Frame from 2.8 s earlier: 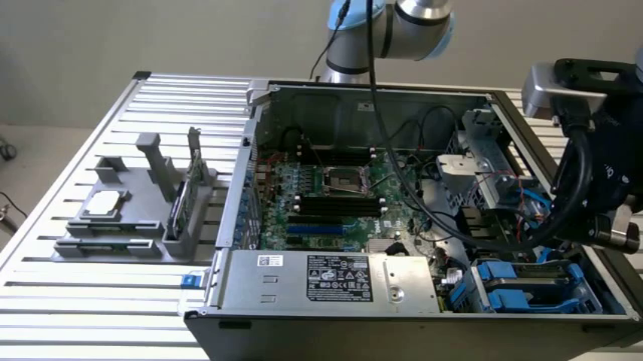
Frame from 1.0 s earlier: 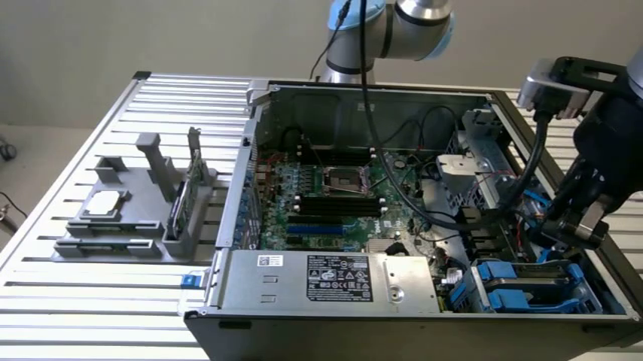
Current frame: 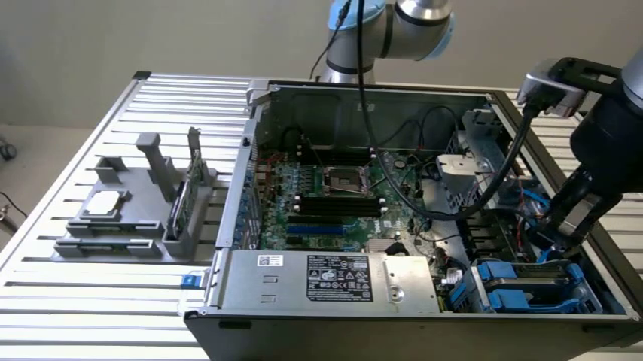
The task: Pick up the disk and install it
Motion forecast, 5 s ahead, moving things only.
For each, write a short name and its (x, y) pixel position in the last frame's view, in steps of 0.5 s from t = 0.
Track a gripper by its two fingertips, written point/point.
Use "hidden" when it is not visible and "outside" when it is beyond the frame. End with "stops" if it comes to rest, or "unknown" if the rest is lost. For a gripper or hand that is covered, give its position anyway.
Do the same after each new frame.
gripper: (540, 241)/(539, 242) (539, 243)/(539, 243) (539, 244)/(538, 245) (538, 246)/(537, 247) (538, 248)/(537, 249) (538, 249)/(538, 250) (539, 250)/(538, 250) (539, 251)/(539, 251) (540, 252)/(539, 252) (543, 253)/(537, 253) (551, 254)/(530, 253)

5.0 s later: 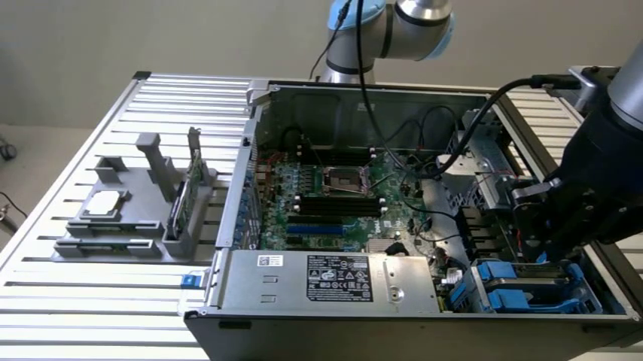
gripper: (551, 254)/(530, 253) (551, 254)/(530, 253) (551, 254)/(532, 252) (549, 252)/(537, 251) (557, 245)/(545, 244) (568, 236)/(556, 234) (575, 230)/(562, 228) (578, 230)/(564, 228) (585, 231)/(572, 228) (594, 231)/(580, 228) (600, 231)/(586, 229)

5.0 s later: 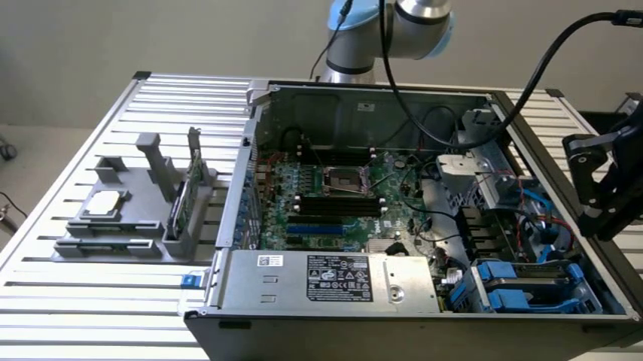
gripper: (600, 231)/(586, 229) (599, 233)/(585, 230) (596, 236)/(582, 232) (591, 239)/(578, 234) (587, 241)/(574, 236) (583, 244)/(570, 238) (579, 246)/(566, 239) (575, 248)/(563, 241) stops

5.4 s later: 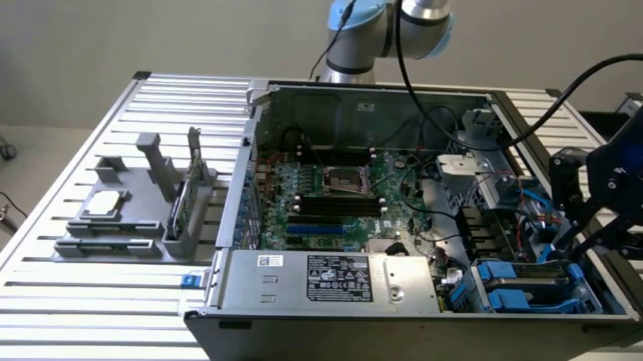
gripper: (576, 252)/(565, 244) (581, 256)/(570, 248) (583, 262)/(572, 253) (583, 264)/(572, 255) (582, 264)/(571, 255) (579, 262)/(569, 253) stops

